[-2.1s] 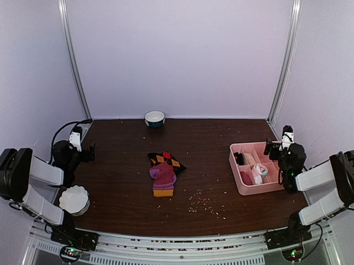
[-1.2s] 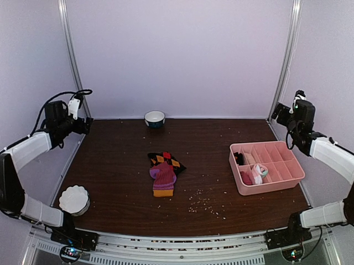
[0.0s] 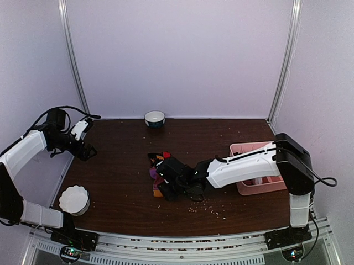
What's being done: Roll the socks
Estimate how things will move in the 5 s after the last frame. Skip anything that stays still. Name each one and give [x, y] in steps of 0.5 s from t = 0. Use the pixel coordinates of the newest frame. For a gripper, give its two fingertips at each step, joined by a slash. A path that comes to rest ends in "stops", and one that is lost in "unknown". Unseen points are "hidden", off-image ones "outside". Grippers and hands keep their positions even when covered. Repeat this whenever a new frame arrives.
magenta sock with orange cuff: [163, 179] [163, 178] [163, 174] [157, 171] [157, 163] [184, 127] [183, 166] [182, 177] [181, 178] [181, 177] [182, 173]
robot's left gripper: [83, 143]/[96, 153] [85, 146]/[98, 156] [89, 149]/[100, 159] [92, 149]/[102, 160] [94, 149]/[104, 161] [96, 147]/[105, 159] [102, 150]/[110, 163] [126, 167]/[127, 186] [133, 163]/[133, 182] [141, 170]/[139, 189] [157, 184]/[149, 205]
robot's right gripper: [161, 190]/[172, 182] [168, 190]/[168, 190] [165, 166]/[166, 166] [157, 152]/[157, 152] [158, 134]/[158, 134] [183, 89]/[183, 89] [178, 181]/[178, 181] [180, 197]/[184, 197] [182, 187]/[188, 186] [174, 199]/[180, 194] [174, 186]/[178, 185]

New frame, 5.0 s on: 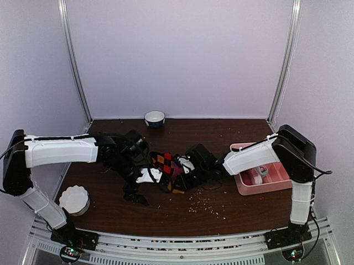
magenta sock with orange cuff: [182, 173] [184, 170] [185, 171] [187, 172] [185, 173] [184, 176] [184, 177] [182, 181] [182, 186] [182, 191] [182, 191]
robot's left gripper: [156, 183]/[148, 205] [168, 187]/[161, 201] [171, 185]/[167, 195] [172, 189]/[171, 190] [169, 185]/[169, 186] [167, 191]/[167, 192] [168, 190]/[168, 190] [170, 188]/[165, 196] [153, 170]/[148, 193] [157, 189]/[150, 208] [168, 193]/[162, 211]
robot's right gripper: [174, 186]/[178, 185] [175, 187]/[178, 187] [174, 191]/[178, 191] [183, 190]/[190, 190] [196, 199]/[205, 187] [193, 203]/[197, 189] [186, 198]/[187, 188] [179, 190]/[179, 190] [183, 215]/[183, 214] [178, 216]/[178, 216] [176, 219]/[176, 218]

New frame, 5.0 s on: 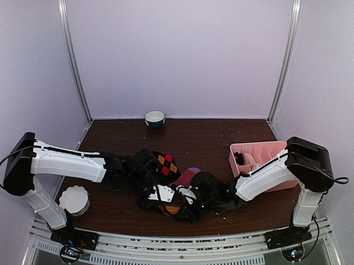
robot's left gripper: [169, 194]/[162, 211] [166, 202]/[162, 212] [168, 204]/[165, 211] [163, 209]/[163, 210] [160, 217]/[160, 218] [158, 219]/[158, 220] [160, 214]/[159, 214] [163, 213]/[162, 213] [165, 210]/[165, 211] stops
robot's right gripper: [175, 219]/[176, 218] [175, 219]/[175, 218] [174, 219]/[175, 218] [177, 219]/[181, 215] [187, 189]/[189, 188] [189, 179]/[189, 179] [193, 171]/[193, 171] [207, 155]/[227, 151] [199, 213]/[210, 194] [173, 223]/[177, 208] [172, 220]/[173, 213]

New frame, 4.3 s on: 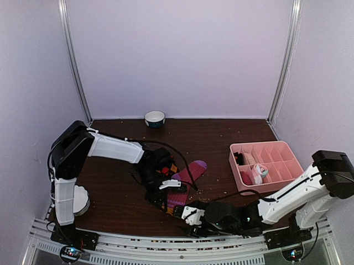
robot's left gripper: [166, 210]/[166, 211] [166, 210]/[166, 211] [166, 210]/[165, 212] [160, 198]/[159, 209] [160, 192]/[156, 204] [167, 201]/[161, 212] [166, 202]/[162, 210] [167, 203]/[162, 211] [170, 200]/[165, 209] [169, 200]/[165, 208] [169, 201]/[168, 203]
robot's right gripper: [178, 225]/[184, 207] [171, 224]/[173, 214] [173, 214]/[173, 212] [175, 208]/[175, 208] [177, 205]/[177, 205] [175, 203]/[175, 203] stops

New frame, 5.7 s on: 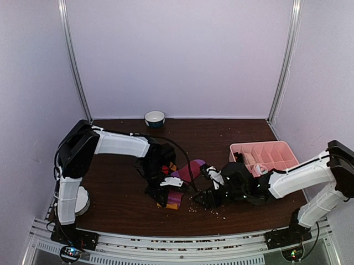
robot's left gripper: [165, 206]/[165, 207] [166, 208]/[165, 209] [166, 208]/[166, 209] [166, 208]/[166, 209] [166, 208]/[165, 210] [165, 209]/[165, 210] [165, 209]/[165, 210] [164, 209]/[164, 210] [164, 208]/[164, 210] [165, 207]/[164, 210] [160, 165]/[161, 184]
robot's right gripper: [193, 200]/[203, 193] [206, 191]/[225, 177] [176, 222]/[181, 206] [171, 218]/[172, 210] [170, 214]/[172, 207] [173, 215]/[174, 207] [171, 211]/[172, 202] [172, 212]/[173, 205] [172, 212]/[173, 206] [172, 211]/[173, 210] [174, 214]/[175, 213]

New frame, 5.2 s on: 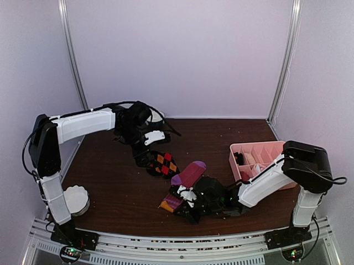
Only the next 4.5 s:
robot's left gripper: [150, 151]/[155, 168] [149, 150]/[152, 163] [168, 197]/[163, 209] [169, 204]/[167, 208] [167, 205]/[167, 206] [164, 209]/[164, 210] [169, 210]/[169, 210] [170, 211]/[169, 211] [169, 211]/[169, 212] [166, 207]/[164, 212]
robot's right gripper: [175, 213]/[175, 212] [177, 211]/[178, 211] [179, 212]/[179, 211] [179, 211]/[179, 211] [190, 208]/[194, 206] [195, 208]/[209, 195] [207, 213]/[223, 195] [178, 223]/[181, 210] [175, 217]/[176, 209] [174, 211]/[175, 210]

